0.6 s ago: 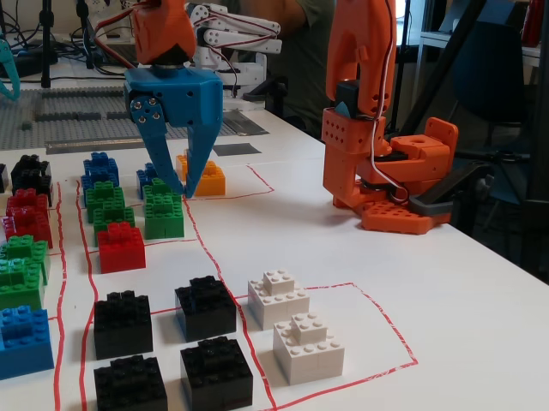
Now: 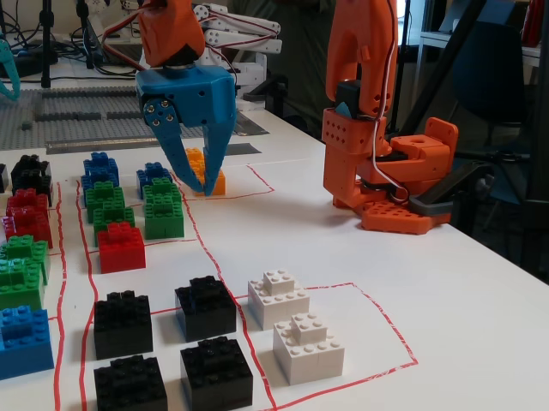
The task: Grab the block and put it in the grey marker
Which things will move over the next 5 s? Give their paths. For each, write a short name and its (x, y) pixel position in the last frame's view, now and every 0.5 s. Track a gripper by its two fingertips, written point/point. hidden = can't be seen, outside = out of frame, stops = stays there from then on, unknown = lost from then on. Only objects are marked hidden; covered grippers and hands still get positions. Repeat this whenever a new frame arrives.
black lego block: (206, 308) (206, 308) (206, 308) (206, 308) (206, 308) (206, 308) (206, 308) (208, 309) (220, 307) (218, 307) (217, 207)
white lego block: (278, 300) (278, 300) (278, 300) (278, 300) (278, 300) (278, 300) (278, 300) (278, 300) (293, 296) stops
gripper: (204, 195)/(204, 195) (211, 193)/(211, 193) (234, 197)/(234, 197) (239, 221)/(217, 221) (245, 257)/(201, 263) (244, 274)/(196, 282) (239, 292)/(191, 300) (241, 311)/(195, 320) (242, 317)/(209, 325) (241, 314)/(210, 322) (250, 217)/(221, 219)

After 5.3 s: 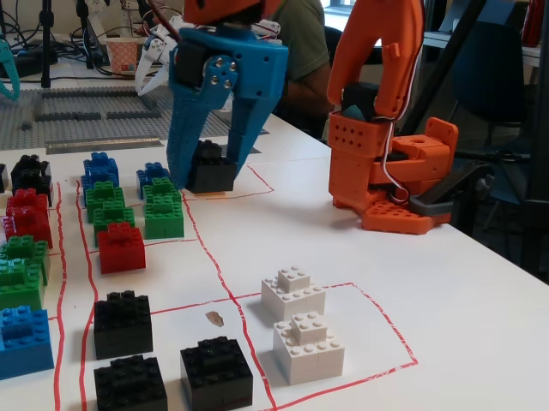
black lego block: (209, 168) (212, 138) (226, 110) (235, 116) (231, 128) (233, 136) stops
gripper: (224, 186)/(196, 186) (224, 151)/(201, 154) (239, 123)/(219, 125) (248, 126)/(231, 127) (244, 138)/(227, 138) (249, 144)/(231, 145) (252, 132)/(213, 136) (242, 121)/(229, 122) (209, 144)/(208, 144) (204, 178)/(204, 178) (203, 189)/(203, 189)

